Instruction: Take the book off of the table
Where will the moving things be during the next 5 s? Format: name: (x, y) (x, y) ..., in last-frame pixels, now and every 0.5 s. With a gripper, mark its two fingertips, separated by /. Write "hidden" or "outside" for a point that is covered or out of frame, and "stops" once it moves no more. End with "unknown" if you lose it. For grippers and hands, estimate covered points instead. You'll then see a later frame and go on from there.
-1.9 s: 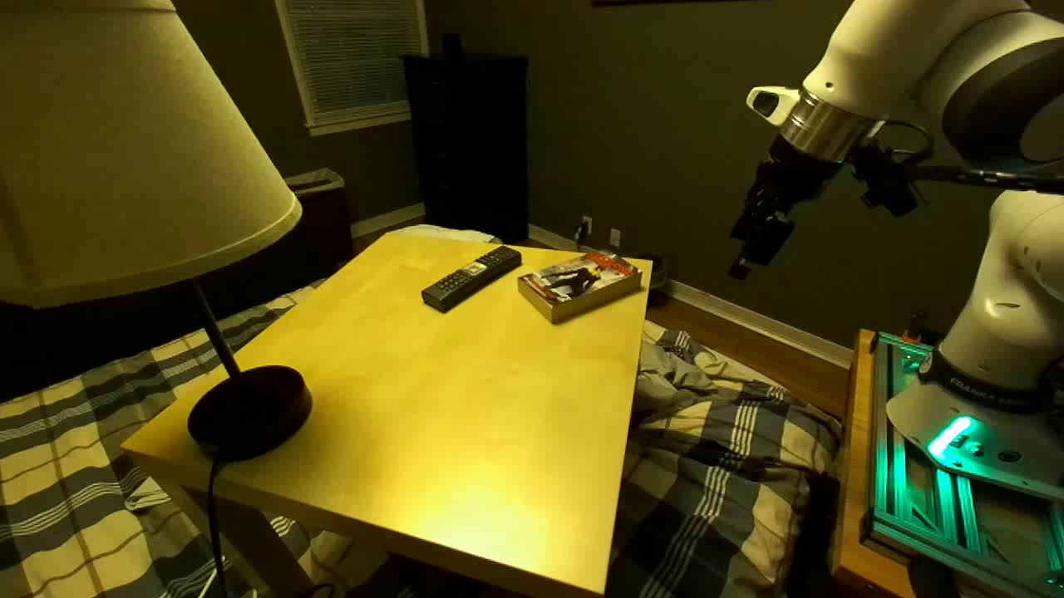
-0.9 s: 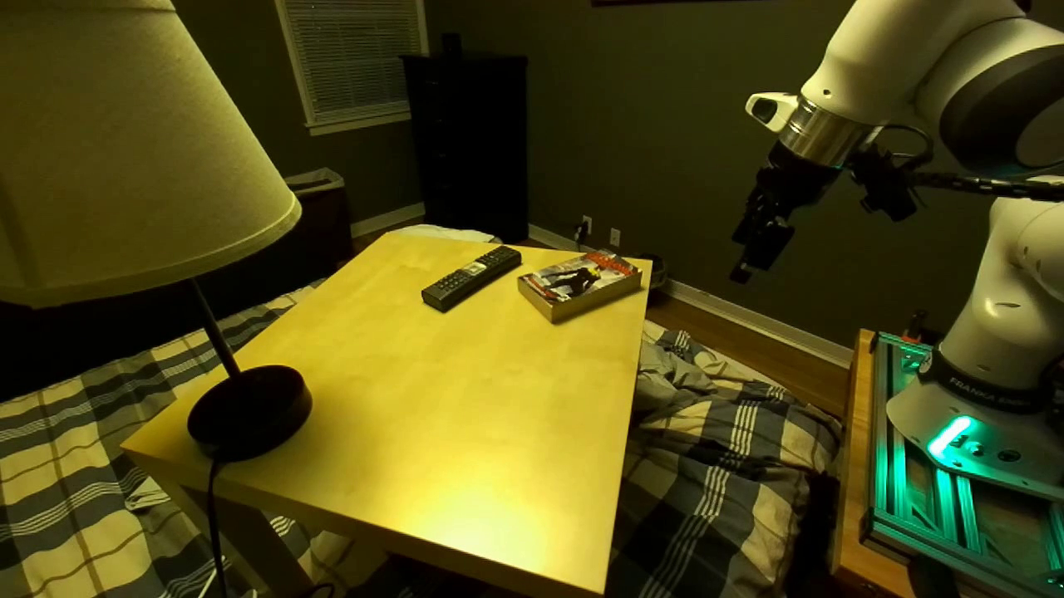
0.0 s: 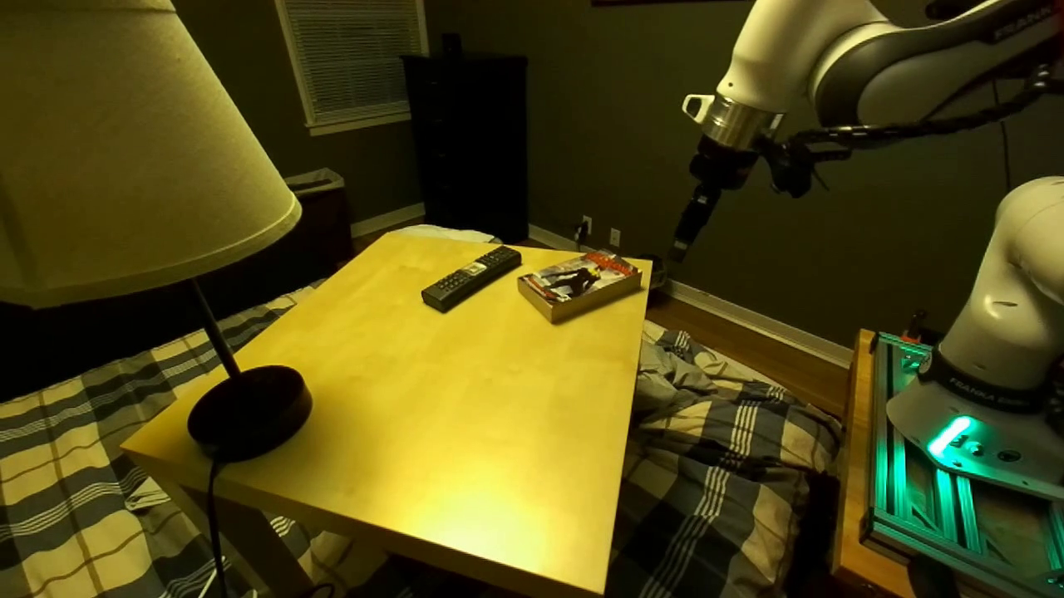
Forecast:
gripper: (687, 234)/(675, 259) (646, 241)/(624, 259) (627, 249)/(597, 265) (621, 244)/(590, 260) (624, 241)/(592, 256) (626, 242)/(595, 256) (622, 250)/(592, 258) (615, 261)/(587, 260) (610, 259)/(584, 250) (616, 259)/(591, 250) (623, 253)/(598, 245)

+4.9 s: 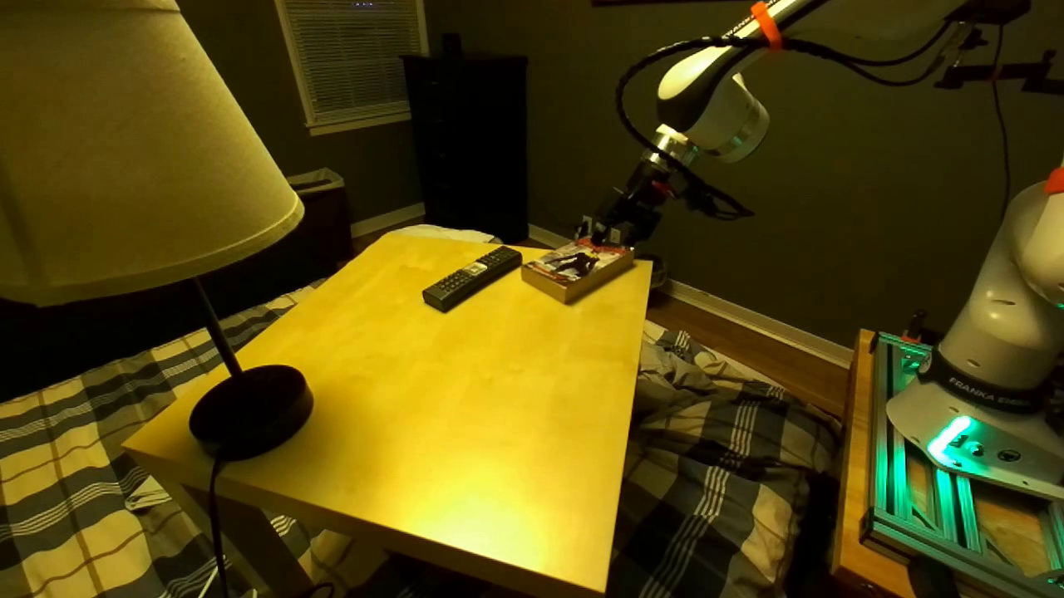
paperback book: (577, 269) (582, 265) (582, 265) (581, 266) (580, 266) (580, 266) (580, 266) (580, 264) (583, 259) (583, 228) (583, 187)
gripper: (621, 255)/(596, 246) (622, 251)/(602, 243) (623, 253)/(602, 245) (626, 254)/(602, 243) (617, 251)/(596, 232) (611, 265)/(593, 244) (603, 263)/(587, 239) (592, 256)/(585, 243) (591, 243)/(586, 232) (583, 213)/(578, 202) (593, 151)/(585, 138)

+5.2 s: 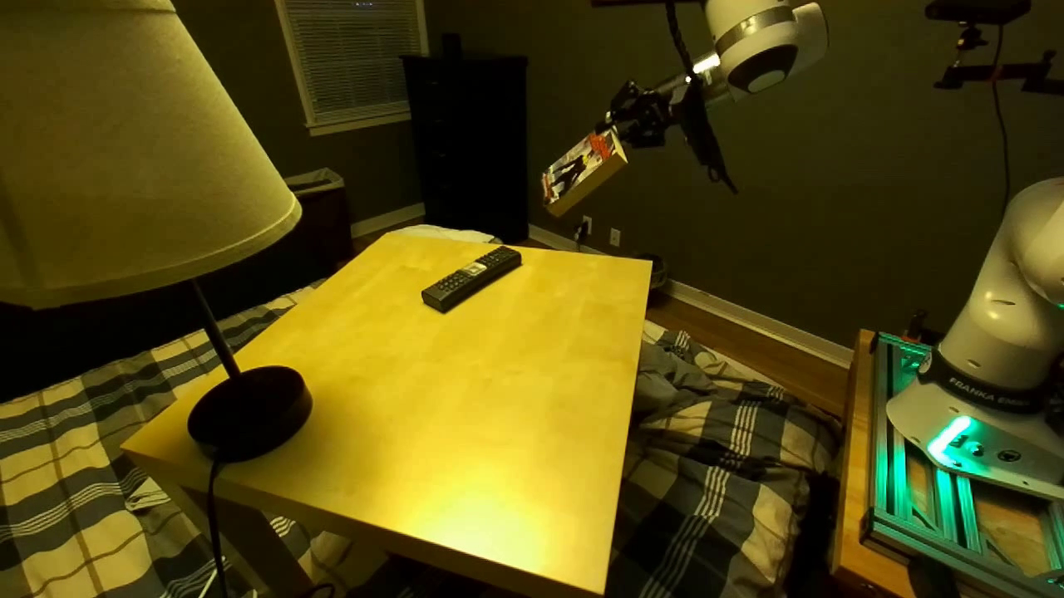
paperback book: (583, 171) (585, 171) (571, 187) (557, 204) (551, 220) (545, 236) hidden hidden hidden hidden hidden
gripper: (604, 142)/(596, 130) (607, 142)/(598, 130) (599, 151)/(590, 139) (580, 190)/(574, 178) (562, 222)/(557, 211) (552, 225)/(549, 214) (553, 256)/(550, 246) (552, 271)/(547, 258) (565, 260)/(551, 238) (563, 220)/(539, 201) (575, 192)/(546, 177)

